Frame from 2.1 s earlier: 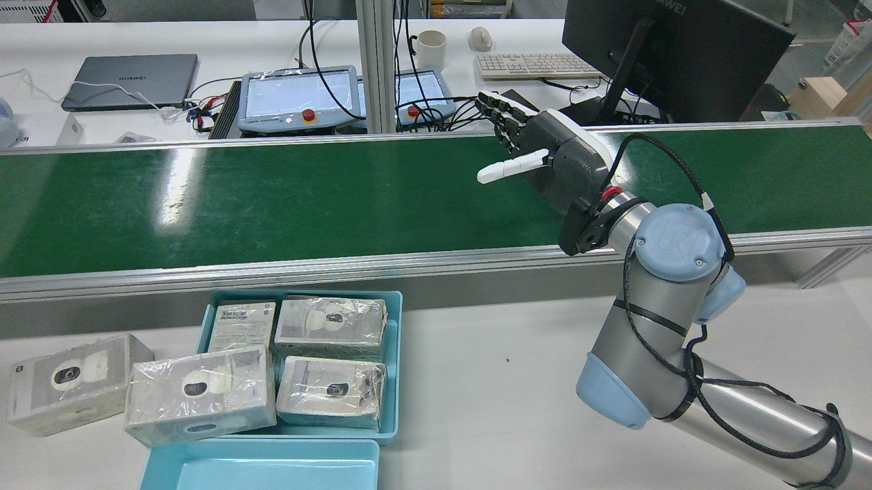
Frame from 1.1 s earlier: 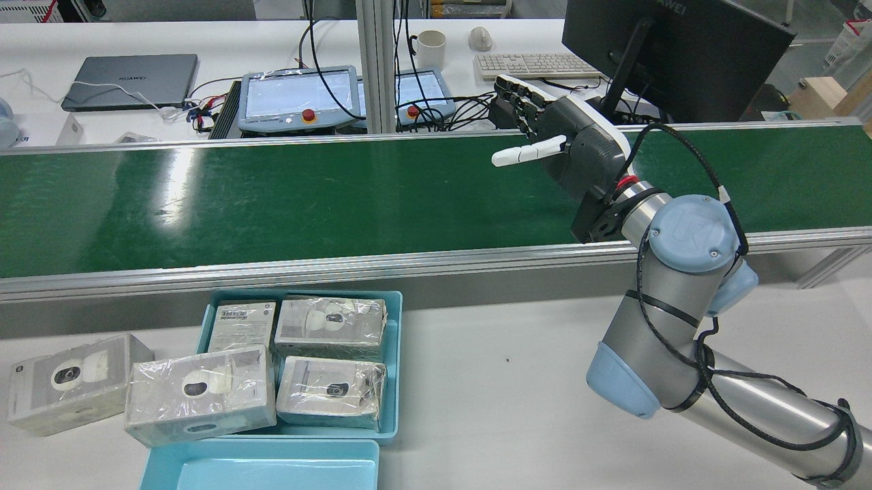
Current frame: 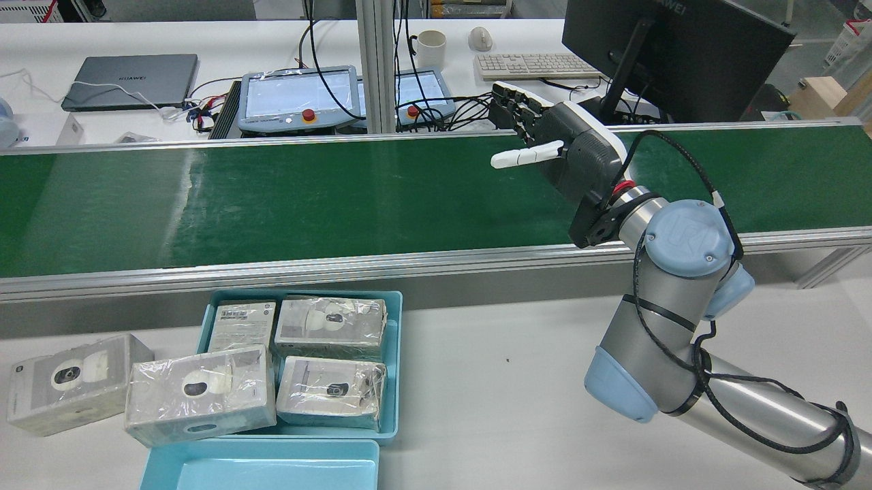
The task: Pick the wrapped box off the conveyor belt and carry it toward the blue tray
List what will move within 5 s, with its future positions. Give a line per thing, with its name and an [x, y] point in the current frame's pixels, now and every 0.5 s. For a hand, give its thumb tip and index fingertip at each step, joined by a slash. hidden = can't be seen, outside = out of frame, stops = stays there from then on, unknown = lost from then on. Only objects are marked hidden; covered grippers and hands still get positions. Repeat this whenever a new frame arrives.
large wrapped white box: hidden hidden [0, 183] [3, 172] [19, 168] [51, 166] [84, 165] [121, 164] [159, 162] [196, 160] [233, 158]
small wrapped white box: [331, 392] [331, 392] [331, 392] [331, 392] [331, 392] [331, 392] [331, 392] [331, 392] [331, 392] [315, 384] [296, 373]
five-fingered robot hand: [493, 162]/[495, 83] [490, 166]/[490, 88] [490, 168]/[488, 91] [490, 167]/[488, 91] [490, 167]/[487, 91] [488, 165]/[487, 90] [492, 165]/[488, 90] [483, 169]/[479, 92] stops

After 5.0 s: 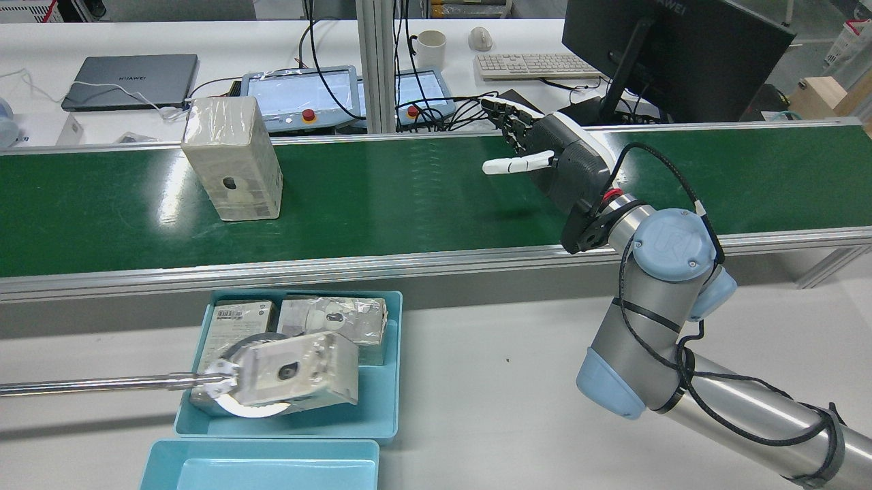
large wrapped white box: [233, 158] [269, 157] [305, 155] [341, 154] [378, 153] [414, 151] [450, 150] [482, 148] [497, 152] [458, 132] [331, 195]
small wrapped grey box: [331, 329] [331, 329] [331, 329] [331, 329] [332, 334] [332, 342] [337, 362] [335, 343] [334, 362] [337, 346] [337, 347]
five-fingered robot hand: [485, 167]/[482, 98] [484, 167]/[482, 99] [484, 167]/[482, 99] [495, 157]/[492, 84] [496, 154]/[496, 81] [489, 169]/[492, 93] [489, 173]/[490, 98] [488, 173]/[495, 105] [489, 186]/[490, 118] [463, 174]/[452, 102] [347, 238]/[323, 158]

